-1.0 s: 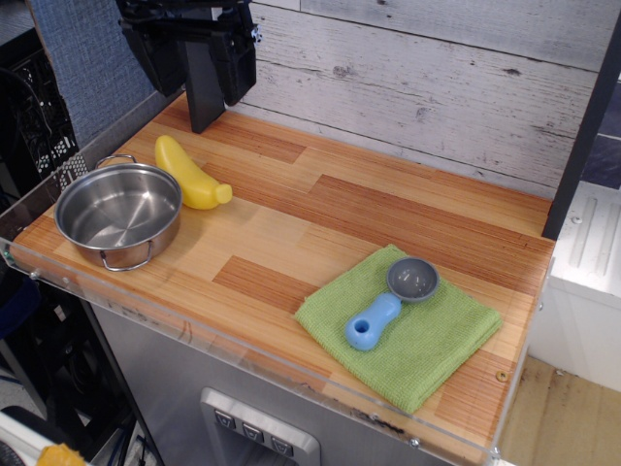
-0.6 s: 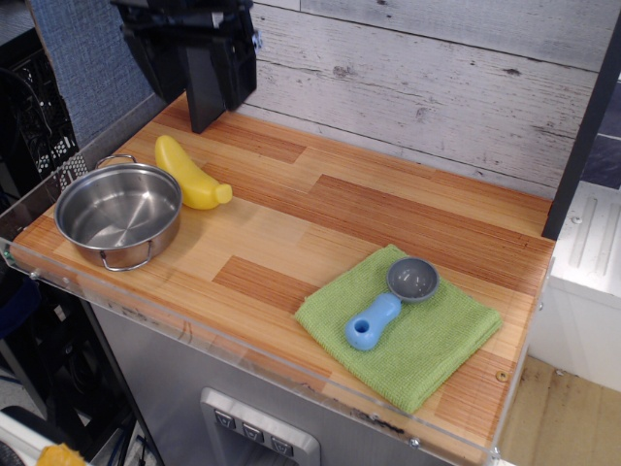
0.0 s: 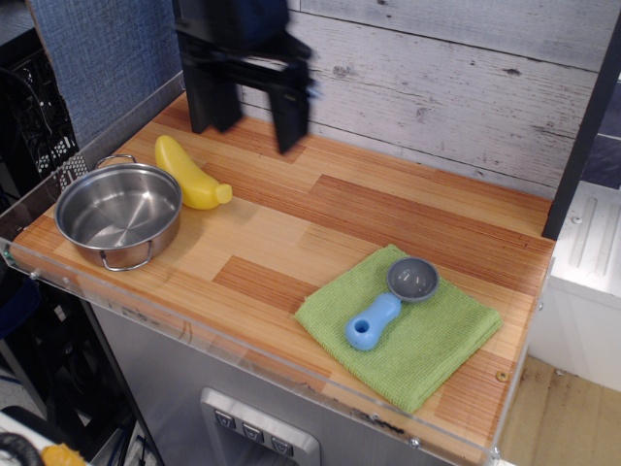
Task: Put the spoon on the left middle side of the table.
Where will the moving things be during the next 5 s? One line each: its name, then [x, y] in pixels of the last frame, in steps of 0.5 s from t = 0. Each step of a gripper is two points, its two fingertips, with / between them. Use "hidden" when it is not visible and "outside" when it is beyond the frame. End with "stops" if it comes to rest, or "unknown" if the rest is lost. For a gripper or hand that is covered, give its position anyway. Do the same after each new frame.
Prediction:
blue-handled gray spoon: [392, 302] [392, 302] [392, 302] [392, 302] [392, 302] [392, 302] [392, 302] [391, 305] [391, 306] [383, 298] [375, 289]
black robot gripper: [224, 129]/[286, 150] [273, 214]/[340, 244] [326, 295]/[391, 329] [347, 291]/[394, 317] [369, 286]/[398, 305] [370, 288]/[400, 305] [355, 294]/[401, 323] [371, 304]/[387, 312] [374, 304]/[385, 310] [361, 303]/[382, 316] [349, 303]/[379, 323]

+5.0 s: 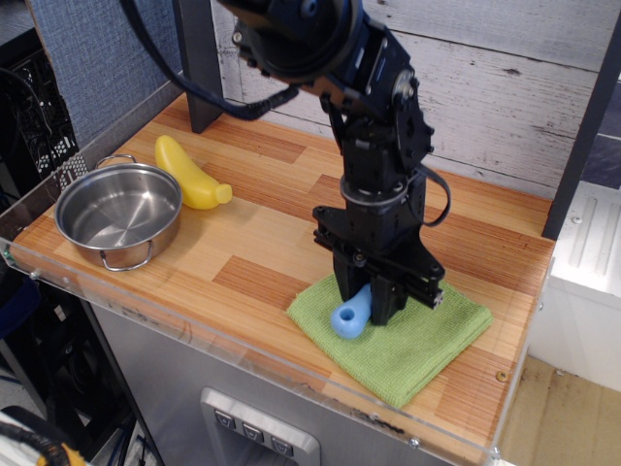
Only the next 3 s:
blue-handled gray spoon: [375, 289] [333, 206] [290, 159] [299, 170] stops
black robot gripper: [349, 303]/[379, 323] [312, 219]/[342, 234] [271, 172]/[297, 182] [275, 168]/[310, 178] [263, 102]/[319, 114] [251, 75]/[309, 89] [247, 65]/[305, 82]

